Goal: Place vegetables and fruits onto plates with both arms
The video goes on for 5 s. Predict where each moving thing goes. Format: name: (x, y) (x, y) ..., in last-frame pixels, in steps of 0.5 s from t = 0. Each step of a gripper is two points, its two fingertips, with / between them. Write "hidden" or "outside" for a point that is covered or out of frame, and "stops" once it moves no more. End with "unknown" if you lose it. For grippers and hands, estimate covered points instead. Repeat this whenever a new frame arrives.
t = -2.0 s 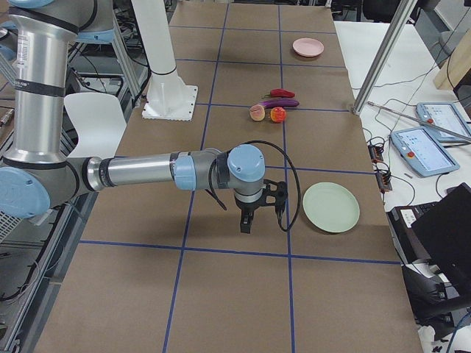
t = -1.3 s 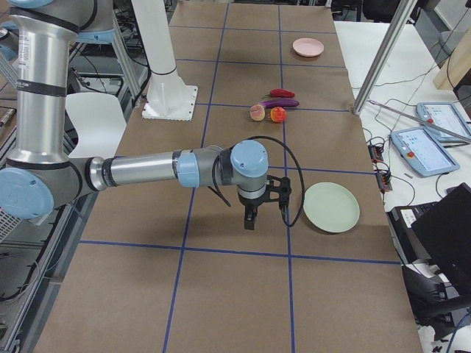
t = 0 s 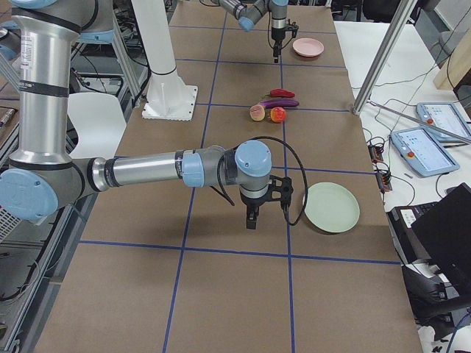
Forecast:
red chili pepper: (281, 93) (281, 93) (281, 93) (281, 93) (283, 91) (290, 78) (302, 57) (308, 42) stops
robot's left gripper: (278, 56)/(276, 64) (281, 79)/(280, 87) (280, 87)/(280, 95) (281, 89)/(281, 95) (281, 91)/(280, 95) (288, 79)/(288, 82) (299, 58)/(299, 60) (308, 37)/(309, 39) (312, 33)/(314, 36) (311, 37)/(312, 41) (314, 32)/(314, 42)
robot's right gripper: (256, 198)/(253, 223) (259, 194)/(257, 219) (264, 191)/(263, 215) (266, 189)/(265, 214) (269, 185)/(269, 210) (285, 167)/(283, 191) (299, 134)/(298, 155) (296, 110)/(293, 127) (293, 103)/(290, 118) (290, 105)/(288, 119) (289, 102)/(287, 115)

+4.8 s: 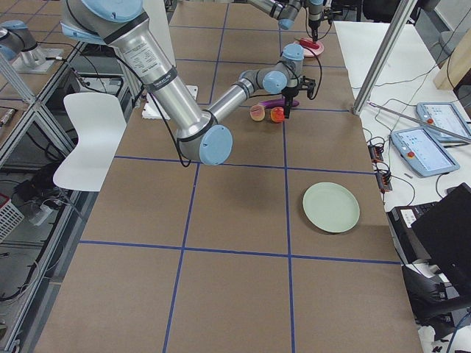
red pomegranate: (277, 115) (277, 115) (277, 115) (277, 115) (278, 115) (278, 115) (280, 114) (290, 105) (304, 118) (318, 131) (324, 143)
robot's left gripper: (312, 35)/(313, 42) (316, 30)/(316, 40) (316, 30)/(317, 41) (316, 31)/(316, 41) (315, 31)/(316, 41) (315, 31)/(316, 41) (315, 31)/(316, 41) (309, 44)/(312, 52) (292, 64)/(295, 72) (281, 84)/(284, 93) (282, 94)/(284, 103)
robot's right gripper: (289, 104)/(287, 118) (290, 99)/(288, 112) (286, 100)/(285, 112) (283, 102)/(282, 114) (280, 105)/(279, 117) (279, 107)/(278, 119) (280, 108)/(279, 117) (293, 98)/(292, 108) (308, 102)/(307, 113) (318, 121)/(320, 133) (326, 142)/(330, 154)

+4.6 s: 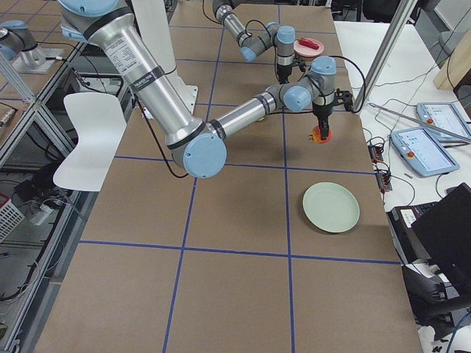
purple eggplant: hidden hidden hidden (282, 100) (291, 89) (301, 72) (309, 53) (316, 35) (318, 33) (316, 40) (311, 44)
red pomegranate: (322, 135) (325, 146) (329, 158) (332, 171) (332, 187) (332, 195) stops
robot's left gripper: (281, 88)/(284, 97) (282, 95)/(284, 104) (280, 99)/(282, 107) (280, 101)/(281, 106) (292, 89)/(293, 93) (304, 65)/(305, 68) (312, 41)/(312, 44) (319, 28)/(319, 31) (321, 30)/(321, 34) (316, 39)/(316, 43) (311, 44)/(310, 48)
robot's right gripper: (321, 127)/(323, 139) (328, 146)/(332, 158) (330, 154)/(335, 166) (330, 162)/(335, 175) (332, 180)/(337, 192) (328, 188)/(335, 200) (325, 174)/(333, 191) (317, 140)/(320, 157) (300, 114)/(299, 130) (290, 106)/(286, 121) (283, 101)/(278, 116)

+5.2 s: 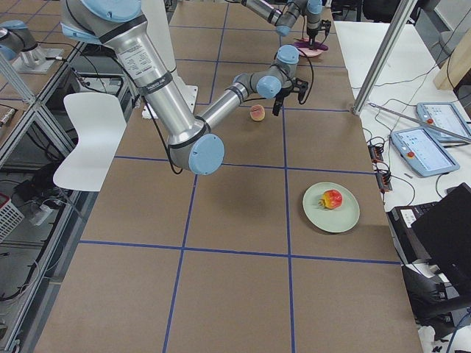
yellow-pink peach: (257, 113) (257, 113) (257, 113) (257, 113) (257, 113) (257, 113) (257, 113) (267, 115) (282, 118) (296, 121) (319, 149)
robot's left gripper: (311, 43)/(310, 49) (316, 34)/(313, 45) (317, 32)/(314, 42) (317, 32)/(314, 42) (317, 32)/(314, 42) (317, 32)/(314, 42) (317, 32)/(315, 42) (317, 31)/(315, 41) (309, 36)/(308, 45) (295, 31)/(293, 39) (289, 24)/(287, 32)
robot's right gripper: (280, 100)/(275, 114) (270, 95)/(265, 109) (261, 99)/(257, 111) (259, 103)/(254, 115) (260, 104)/(256, 115) (259, 106)/(255, 117) (258, 107)/(254, 118) (261, 104)/(258, 114) (277, 98)/(273, 109) (295, 110)/(294, 122) (317, 141)/(321, 154)

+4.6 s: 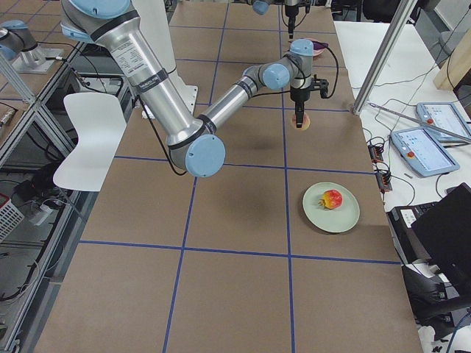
yellow-pink peach: (300, 121) (326, 158) (333, 186) (337, 211) (331, 213) (326, 214) (321, 215) stops
robot's left gripper: (292, 29)/(290, 38) (289, 20)/(286, 28) (287, 6)/(283, 14) (286, 1)/(281, 9) (286, 1)/(280, 9) (286, 1)/(280, 9) outside/(276, 7) outside/(270, 4) outside/(267, 2) stops
robot's right gripper: (300, 117)/(300, 129) (324, 151)/(329, 165) (335, 187)/(343, 204) (332, 203)/(340, 220) (326, 205)/(334, 222) (327, 199)/(337, 218) (318, 183)/(326, 204) (288, 182)/(293, 204) (280, 203)/(282, 228) (270, 214)/(270, 240) (263, 218)/(262, 244)

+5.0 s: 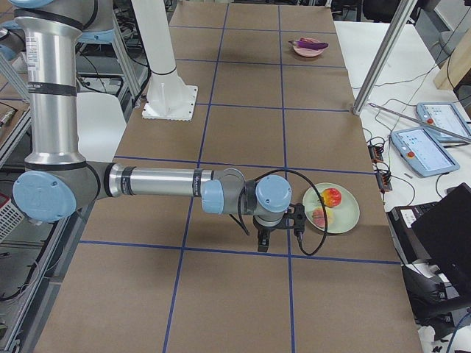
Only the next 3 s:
robot's left gripper: outside/(266, 2) outside outside stops
robot's right gripper: (263, 218)/(262, 244) (256, 221)/(254, 247) (252, 219)/(250, 245) (252, 217)/(250, 243) (252, 215)/(250, 242) (247, 217)/(245, 243) (247, 216)/(245, 242)

